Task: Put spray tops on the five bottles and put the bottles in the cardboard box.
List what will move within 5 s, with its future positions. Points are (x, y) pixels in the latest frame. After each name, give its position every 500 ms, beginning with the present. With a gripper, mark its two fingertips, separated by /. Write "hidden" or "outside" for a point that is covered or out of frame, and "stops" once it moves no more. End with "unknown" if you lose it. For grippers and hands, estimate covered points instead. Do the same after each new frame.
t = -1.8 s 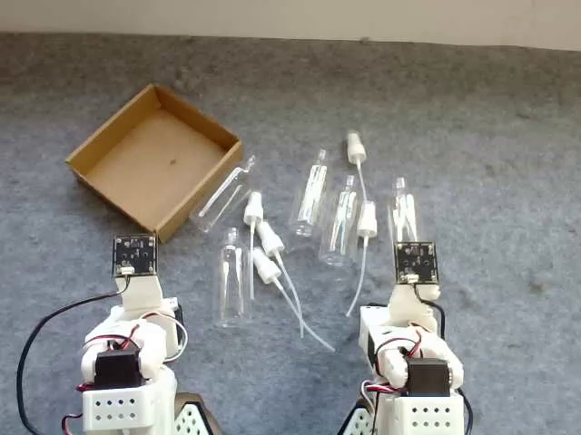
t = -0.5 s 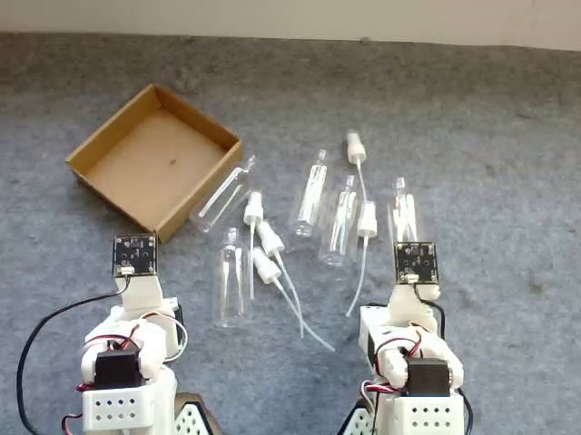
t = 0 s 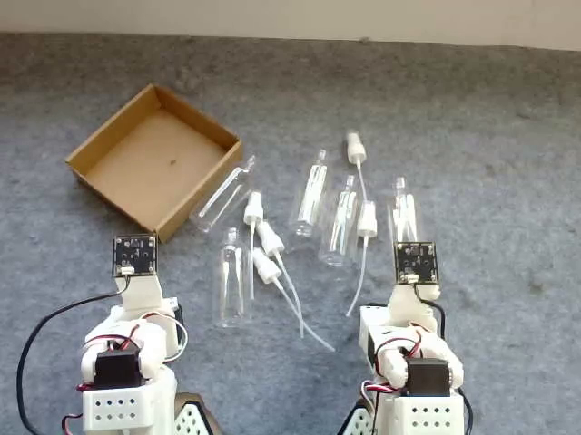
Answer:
left gripper: (145, 314)/(156, 314) (145, 314)/(156, 314) (145, 314)/(156, 314) (145, 314)/(156, 314) (145, 314)/(156, 314) (140, 292)/(153, 292) (133, 266)/(149, 265) (130, 232)/(140, 236) (160, 231)/(170, 236) (194, 218)/(216, 232) (217, 192)/(259, 220)

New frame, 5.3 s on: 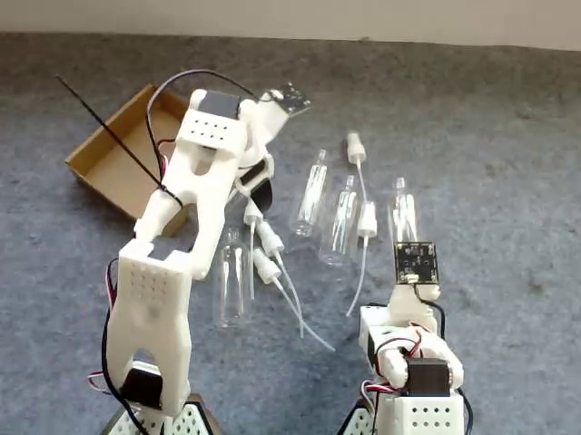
clear plastic bottle: hidden hidden hidden (234, 200) (232, 199) (239, 194) (259, 180) (266, 187) (238, 216) (216, 261) (218, 252)
white spray top with tube: (253, 232) (257, 231) (261, 230) stops
left gripper: (218, 181)/(262, 211) (215, 186)/(258, 218) (212, 191)/(254, 226) (210, 192)/(252, 228) (212, 191)/(250, 224) (225, 186)/(254, 216) (247, 173)/(277, 201) (249, 182)/(278, 209) (220, 214)/(255, 243) (195, 247)/(242, 280) (197, 231)/(249, 262)

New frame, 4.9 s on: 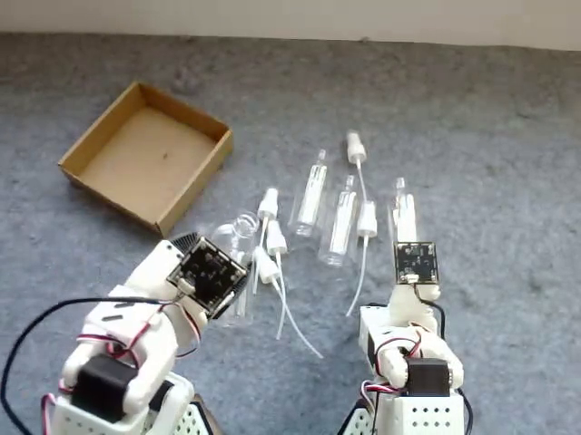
clear plastic bottle: (221, 256) (208, 236) (214, 227) stops
left gripper: (200, 234)/(250, 270) (187, 218)/(244, 231) (192, 213)/(251, 218) stops
right gripper: (374, 308)/(384, 308) (374, 308)/(384, 308) (374, 308)/(384, 308) (370, 279)/(379, 276) (385, 264)/(394, 261) (405, 251)/(415, 251) (395, 232)/(410, 232) (365, 208)/(389, 208) (359, 216)/(389, 216) (353, 224)/(387, 224) (351, 224)/(384, 224)

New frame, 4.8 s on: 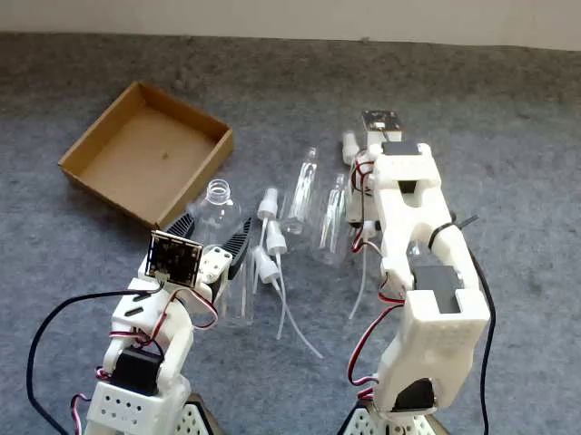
clear plastic bottle: (214, 227) (214, 227) (214, 227) (232, 235) (279, 272) (307, 299) (313, 310) (313, 310) (312, 309) (307, 303) (302, 298)
white spray top with tube: (364, 249) (364, 250) (363, 247) (370, 219) (389, 198) (395, 201) (391, 208) (387, 201) (372, 220) (347, 242) (321, 265)
left gripper: (192, 213)/(251, 217) (192, 213)/(251, 217) (192, 213)/(251, 217) (211, 219)/(269, 229) (263, 247)/(318, 275) (294, 271)/(345, 309) (300, 283)/(350, 322) (300, 283)/(350, 322) (300, 282)/(350, 321) (295, 277)/(345, 315) (291, 272)/(341, 309)
right gripper: (353, 224)/(387, 224) (349, 225)/(380, 225) (350, 221)/(373, 220) (361, 192)/(381, 192) (380, 173)/(408, 172) (386, 178)/(421, 176) (381, 186)/(420, 184) (378, 179)/(415, 175) (364, 198)/(397, 193) (341, 227)/(372, 217) (319, 256)/(347, 241)

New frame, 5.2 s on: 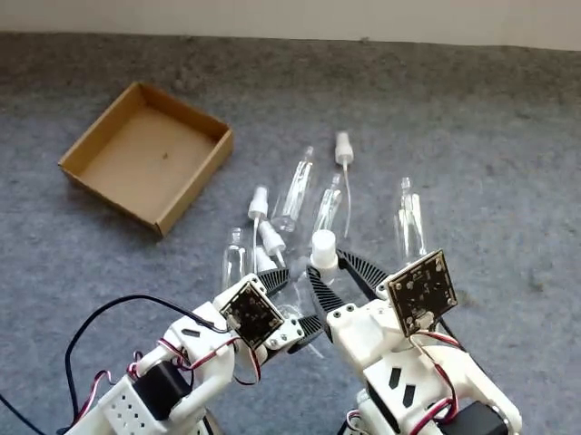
clear plastic bottle: (300, 295) (296, 290) (286, 273) (287, 268) (298, 281) (294, 277) (287, 269) (297, 277) stops
white spray top with tube: (311, 274) (311, 270) (300, 251) (303, 246) (316, 259) (311, 254) (302, 246) (315, 257) stops
left gripper: (289, 270)/(340, 307) (283, 265)/(336, 300) (270, 249)/(326, 279) (269, 245)/(327, 274) (284, 259)/(339, 292) (280, 255)/(335, 287) (271, 245)/(328, 274) (282, 254)/(338, 286) stops
right gripper: (310, 267)/(337, 251) (317, 266)/(347, 252) (333, 253)/(357, 241) (346, 241)/(359, 233) (346, 239)/(354, 234) (339, 243)/(347, 239) (328, 255)/(335, 250) (350, 237)/(358, 233) (350, 219)/(358, 215) (338, 243)/(345, 237) (338, 256)/(346, 251)

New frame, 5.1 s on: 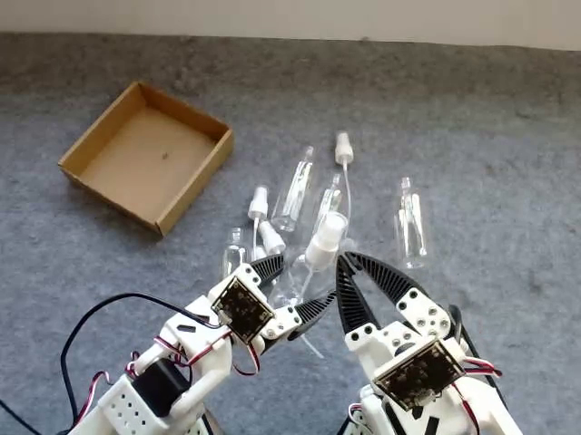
clear plastic bottle: (299, 278) (260, 247) (257, 219) (266, 192) (277, 171) (296, 184) (315, 198) (272, 176) (207, 141) (159, 108) (144, 83)
white spray top with tube: (315, 259) (268, 221) (261, 188) (269, 159) (277, 135) (289, 151) (300, 166) (254, 146) (187, 113) (139, 79) (126, 54)
left gripper: (283, 256)/(340, 289) (237, 229)/(296, 246) (231, 201)/(292, 212) (239, 172)/(303, 182) (248, 148)/(314, 158) (264, 161)/(333, 170) (280, 173)/(353, 183) (236, 153)/(305, 158) (171, 120)/(234, 119) (125, 93)/(181, 88) (121, 82)/(166, 77)
right gripper: (340, 256)/(347, 252) (326, 255)/(333, 251) (316, 251)/(323, 247) (308, 246)/(315, 242) (302, 241)/(308, 237) (304, 237)/(311, 233) (306, 233)/(313, 229) (309, 230)/(316, 226) (312, 227)/(319, 224) stops

